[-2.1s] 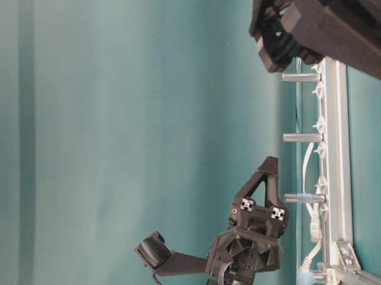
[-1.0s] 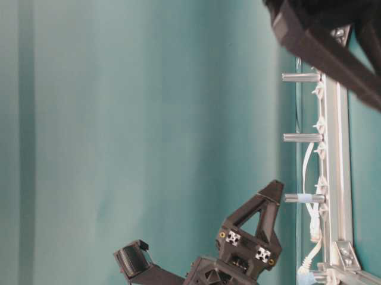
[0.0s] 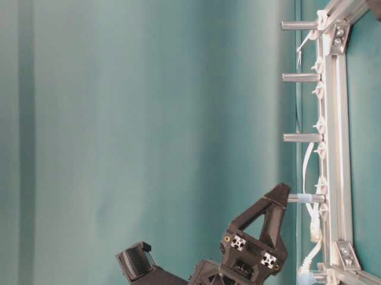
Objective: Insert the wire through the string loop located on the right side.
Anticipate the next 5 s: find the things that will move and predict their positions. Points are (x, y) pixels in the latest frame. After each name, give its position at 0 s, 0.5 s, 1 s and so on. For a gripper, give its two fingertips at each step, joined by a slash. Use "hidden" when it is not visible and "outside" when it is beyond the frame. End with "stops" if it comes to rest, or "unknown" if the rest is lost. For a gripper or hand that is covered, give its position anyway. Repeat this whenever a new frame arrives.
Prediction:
left gripper: (287, 185)/(284, 183) (288, 185)/(285, 183) (289, 185)/(286, 183) (291, 184)/(288, 183) (291, 184)/(288, 183) (292, 184)/(289, 182) (292, 183)/(289, 182) (292, 183)/(289, 182) (292, 183)/(289, 182) (296, 185)/(293, 183) (298, 186)/(295, 185)

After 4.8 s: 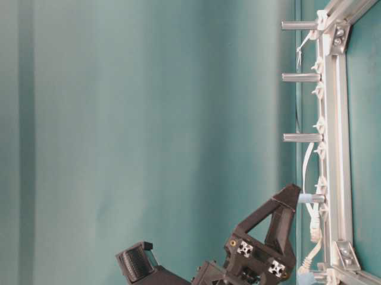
left gripper: (298, 186)/(295, 185) (298, 186)/(295, 185) (303, 189)/(300, 188) (303, 189)/(300, 187) (303, 189)/(300, 187) (302, 188)/(299, 186) (302, 187)/(299, 186) (301, 187)/(298, 185) (291, 178)/(288, 176) (291, 177)/(288, 175) (293, 175)/(290, 173)

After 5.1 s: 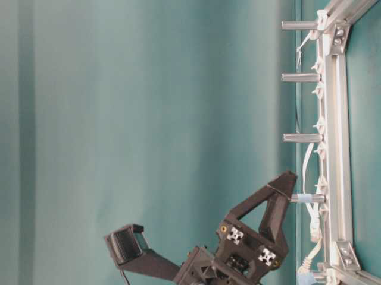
left gripper: (294, 174)/(291, 172) (335, 154)/(330, 151) (374, 117)/(369, 114) (369, 26)/(364, 23) outside outside outside outside outside outside outside

